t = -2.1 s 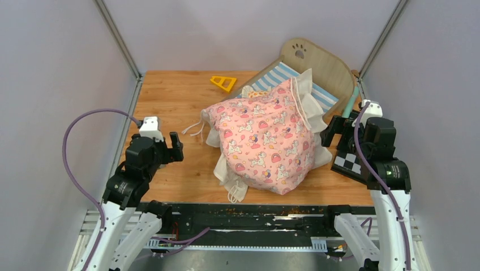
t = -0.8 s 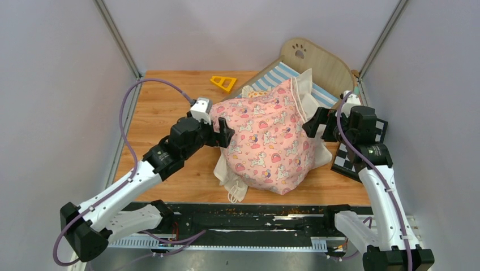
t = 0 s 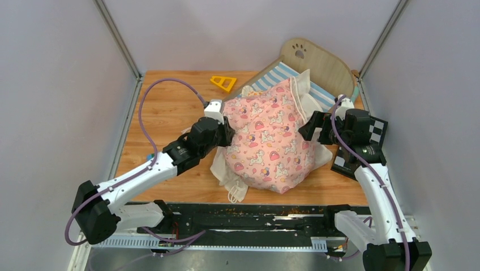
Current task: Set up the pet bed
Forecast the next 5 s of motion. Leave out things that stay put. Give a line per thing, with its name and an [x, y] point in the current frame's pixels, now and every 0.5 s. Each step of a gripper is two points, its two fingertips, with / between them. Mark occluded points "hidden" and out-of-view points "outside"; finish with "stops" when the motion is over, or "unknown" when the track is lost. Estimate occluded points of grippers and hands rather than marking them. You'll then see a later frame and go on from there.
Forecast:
pink unicorn-print cushion: [268, 136] [243, 127] [203, 125] [182, 124] [166, 133] [153, 147] [139, 162] [143, 166] stops
small orange-patterned frilled pillow: [267, 111] [267, 111] [267, 111] [267, 111] [267, 111] [267, 111] [267, 111] [267, 111] [267, 111] [286, 120] [348, 147]
robot's left gripper: [231, 130]/[234, 131] [208, 94]/[208, 94] [159, 85]/[159, 85] [141, 91]/[141, 91] [116, 95]/[116, 95] [94, 104]/[94, 104] [90, 108]/[109, 101] [153, 100]/[174, 100] [168, 119]/[189, 121] [167, 127]/[187, 130] [159, 132]/[179, 133]
robot's right gripper: [299, 130]/[319, 132] [301, 129]/[322, 131] [304, 130]/[324, 132] [304, 131]/[325, 133] [304, 133]/[325, 136] [304, 133]/[325, 136] [303, 134]/[324, 136] [298, 131]/[318, 134] [261, 106]/[282, 104] [275, 110]/[277, 110] [362, 120]/[379, 132]

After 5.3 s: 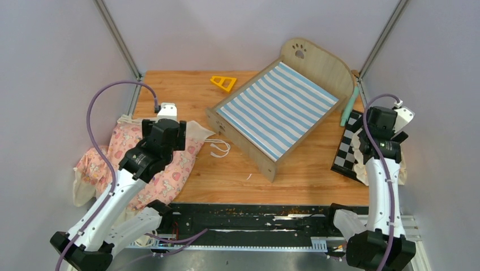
pink unicorn-print cushion: [143, 166] [143, 166] [143, 166] [143, 166] [143, 166] [142, 165] [140, 161] [163, 147] [255, 97] [279, 121] [281, 130]
robot's left gripper: [153, 136]/[176, 136] [141, 156]/[163, 147] [155, 159]/[173, 150] [167, 153]/[167, 153] [145, 143]/[164, 130] [154, 157]/[172, 147] [164, 149]/[164, 149] [169, 112]/[169, 112] [269, 76]/[269, 76] [264, 123]/[271, 145] [239, 94]/[258, 106]
robot's right gripper: [360, 128]/[380, 144] [291, 117]/[314, 118] [293, 123]/[317, 123] [303, 123]/[328, 124] [310, 122]/[336, 123] [310, 124]/[337, 125] [311, 125]/[338, 125] [316, 128]/[343, 129] [326, 127]/[354, 129] [335, 127]/[365, 131] [326, 99]/[353, 105]

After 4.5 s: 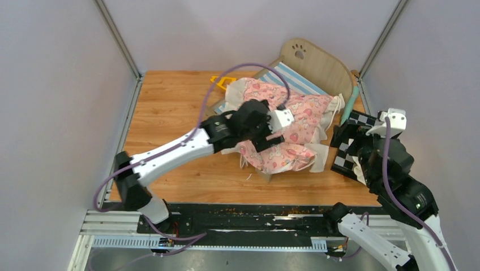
pink unicorn-print cushion: [281, 124] [281, 130] [281, 130] [281, 128] [281, 121] [280, 108] [280, 104] [275, 105] [272, 110] stops
robot's left gripper: [259, 117]/[269, 139] [241, 93]/[260, 105] [242, 113]/[261, 123] [255, 132]/[272, 145] [269, 139]/[269, 139] [261, 110]/[261, 110] [256, 105]/[256, 105] [248, 96]/[248, 96] [236, 99]/[248, 107] [220, 85]/[240, 97] [214, 142]/[231, 146]
robot's right gripper: [335, 126]/[365, 130] [326, 95]/[351, 102] [286, 93]/[305, 92] [273, 114]/[288, 111] [280, 109]/[281, 109] [309, 79]/[310, 79] [314, 78]/[315, 78] [297, 75]/[298, 75] [289, 80]/[303, 81] [324, 52]/[348, 57] [310, 113]/[329, 116]

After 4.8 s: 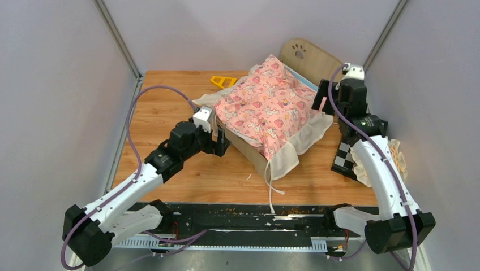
pink unicorn-print cushion: [271, 112] [271, 112] [271, 112] [271, 112] [271, 112] [256, 110] [236, 111] [229, 112] [232, 114] [238, 116] [239, 116]
wooden pet bed with striped base: [282, 107] [282, 107] [282, 107] [282, 107] [282, 107] [267, 105] [248, 106] [242, 107] [245, 108] [249, 110] [250, 111]
robot's left gripper: [212, 134]/[230, 141] [224, 148]/[238, 148] [237, 138]/[251, 134] [237, 144]/[253, 141] [239, 143]/[254, 141] [216, 132]/[221, 130] [185, 126]/[188, 126] [176, 128]/[181, 128] [176, 128]/[182, 128] [181, 128]/[188, 129] [170, 107]/[191, 109]
robot's right gripper: [316, 99]/[337, 102] [308, 120]/[327, 122] [310, 123]/[329, 125] [311, 126]/[329, 127] [311, 130]/[330, 131] [311, 131]/[330, 132] [311, 130]/[331, 132] [299, 109]/[318, 105] [299, 98]/[304, 97] [311, 109]/[314, 109] [318, 103]/[333, 102]

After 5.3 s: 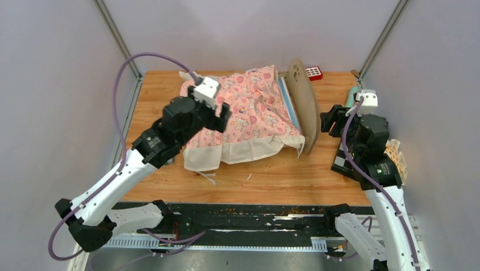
robot's left gripper: [210, 102]/[230, 112] [276, 153]/[290, 166] [289, 150]/[305, 160] [294, 147]/[308, 153] [296, 148]/[297, 149] [300, 123]/[300, 123] [296, 93]/[296, 93] [300, 73]/[300, 73] [308, 62]/[308, 62] [306, 67]/[306, 67] [297, 59]/[297, 59]
robot's right gripper: [322, 114]/[336, 114] [336, 129]/[350, 132] [346, 135]/[360, 138] [350, 138]/[364, 141] [352, 139]/[367, 143] [349, 140]/[365, 143] [347, 141]/[362, 144] [345, 142]/[360, 145] [325, 146]/[338, 145] [311, 125]/[320, 123] [301, 112]/[309, 110]

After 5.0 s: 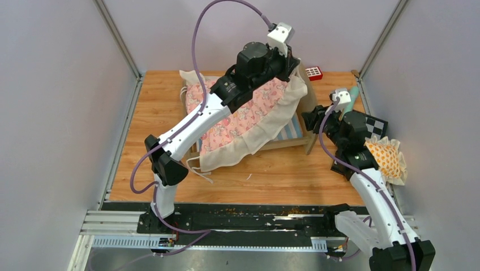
robot's left gripper: [299, 60]/[299, 60] [295, 59]/[295, 59] [292, 57]/[292, 57] [291, 57]/[291, 57] [291, 57]/[291, 57] [291, 59]/[291, 59] [287, 70]/[287, 70] [282, 88]/[282, 88] [276, 92]/[276, 92] [278, 94]/[278, 94] [280, 99]/[280, 99]
robot's right gripper: [302, 113]/[310, 111] [291, 106]/[299, 103] [288, 115]/[296, 113] [283, 113]/[293, 110] [279, 107]/[290, 102] [281, 100]/[284, 99] [301, 96]/[302, 96] [302, 101]/[303, 100] [301, 106]/[302, 105] [299, 107]/[304, 106] [300, 108]/[308, 105]

